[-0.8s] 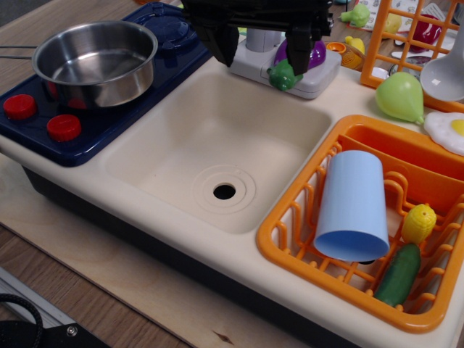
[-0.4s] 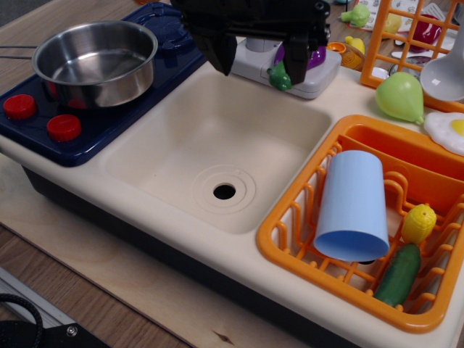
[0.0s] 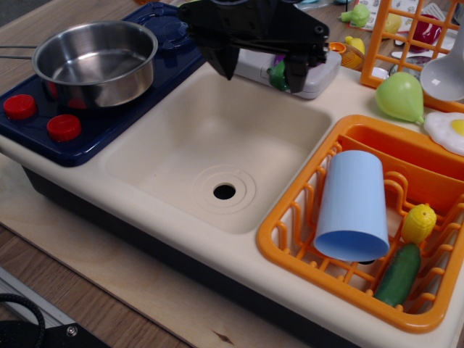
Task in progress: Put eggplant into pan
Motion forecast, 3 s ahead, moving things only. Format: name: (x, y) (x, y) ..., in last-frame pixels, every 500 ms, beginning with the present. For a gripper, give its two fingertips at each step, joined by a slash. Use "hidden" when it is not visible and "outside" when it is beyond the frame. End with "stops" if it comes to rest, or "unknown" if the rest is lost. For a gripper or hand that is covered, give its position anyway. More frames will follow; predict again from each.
purple toy eggplant: (297, 59) (298, 59) (303, 58) (308, 56) hidden hidden hidden
black robot gripper: (229, 80)/(297, 92) (245, 80)/(308, 95) (253, 90)/(301, 101) (260, 100)/(293, 108) (217, 93)/(250, 99) (161, 82)/(197, 86) (104, 76)/(141, 76)

